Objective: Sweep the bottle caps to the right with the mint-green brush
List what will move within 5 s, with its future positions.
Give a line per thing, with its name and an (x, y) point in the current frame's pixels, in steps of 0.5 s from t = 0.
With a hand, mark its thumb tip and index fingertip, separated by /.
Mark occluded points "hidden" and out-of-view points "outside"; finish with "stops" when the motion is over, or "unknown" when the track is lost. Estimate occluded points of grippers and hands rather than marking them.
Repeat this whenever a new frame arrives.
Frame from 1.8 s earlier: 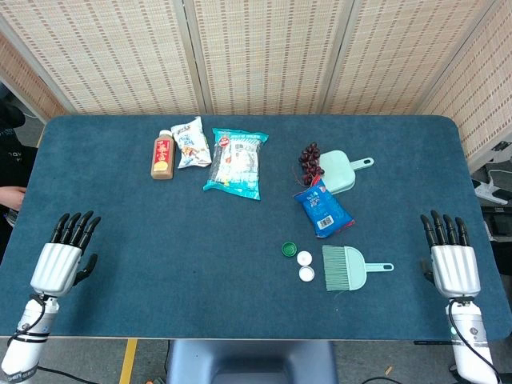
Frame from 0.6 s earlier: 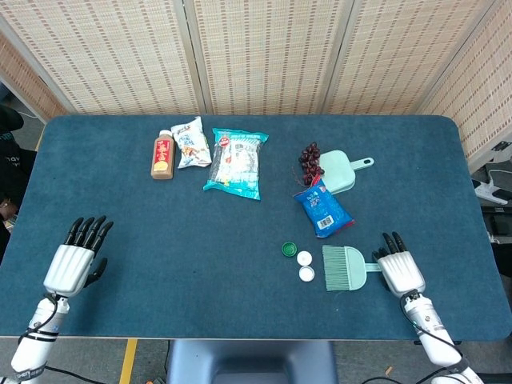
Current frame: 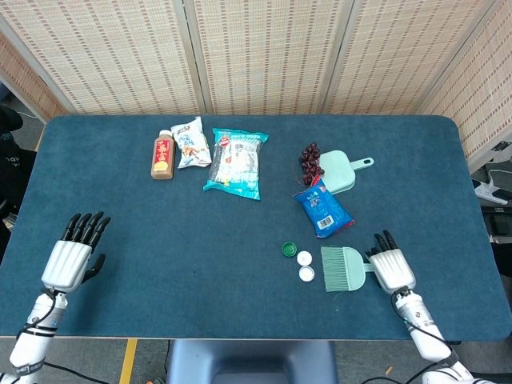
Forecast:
mint-green brush: (350, 269) (358, 263) (362, 258) (346, 258) (299, 263) (280, 256) (292, 252) (320, 258) (350, 262) (385, 261) (417, 262)
green bottle cap: (289, 250) (289, 250) (289, 250) (289, 250) hidden hidden hidden hidden (329, 241) (338, 238) (338, 238)
white bottle cap: (306, 274) (306, 274) (306, 274) (306, 274) (306, 274) (306, 274) (306, 274) hidden hidden (342, 272) (336, 267)
left robot hand: (103, 255)/(110, 218) (104, 256)/(110, 219) (104, 257)/(110, 220) (105, 257)/(111, 220) (104, 258)/(111, 221) (103, 256)/(110, 220) (103, 256)/(110, 219) (106, 257)/(114, 221) (110, 258)/(119, 223) (113, 259)/(123, 225) (115, 260)/(125, 226)
right robot hand: (374, 270)/(367, 254) (381, 264)/(376, 247) (386, 260)/(381, 242) (369, 258)/(362, 242) (314, 259)/(304, 246) (289, 253)/(280, 241) (302, 248)/(294, 237) (331, 253)/(322, 241) (359, 256)/(351, 245) (390, 257)/(381, 246) (419, 258)/(410, 246)

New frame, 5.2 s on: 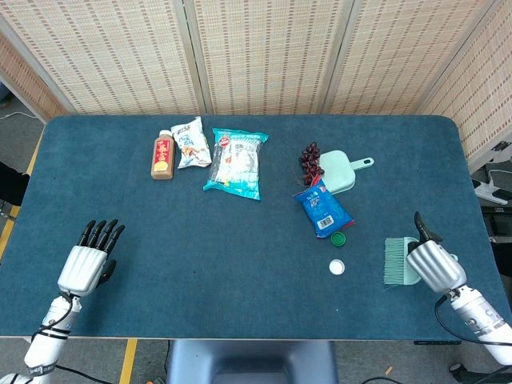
mint-green brush: (411, 261) (358, 255) (326, 262) (332, 262) (358, 260) (396, 261) (414, 259) (358, 251) (342, 247) (353, 244) (381, 242)
white bottle cap: hidden hidden (413, 265) (413, 265) (413, 265) hidden hidden (424, 264) (424, 264) hidden (424, 264)
white bottle cap: (337, 267) hidden hidden hidden hidden hidden hidden (411, 269) hidden hidden (411, 269)
right robot hand: (419, 257)/(410, 245) (377, 254)/(367, 238) (334, 257)/(324, 246) (339, 257)/(330, 246) (365, 255)/(356, 245) (402, 256)/(394, 246) (421, 255)/(412, 243) (366, 247)/(357, 235) (351, 242)/(342, 231) (361, 239)/(352, 228) (386, 238)/(378, 227)

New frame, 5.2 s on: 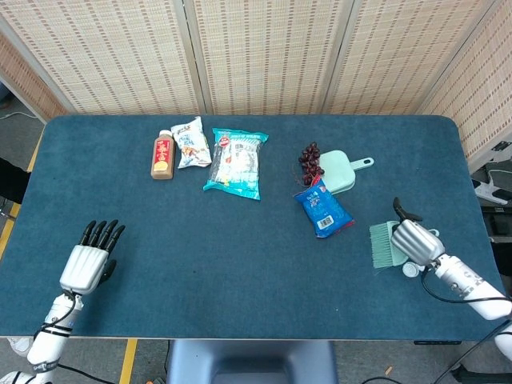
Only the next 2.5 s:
mint-green brush: (397, 242) (430, 256) (393, 252) (350, 268) (350, 277) (354, 279)
white bottle cap: (411, 269) hidden (435, 278) (435, 278) (435, 278) hidden
right robot hand: (401, 238)/(393, 228) (437, 253)/(429, 241) (411, 252)/(403, 237) (367, 266)/(357, 247) (370, 277)/(353, 248) (396, 278)/(381, 237)

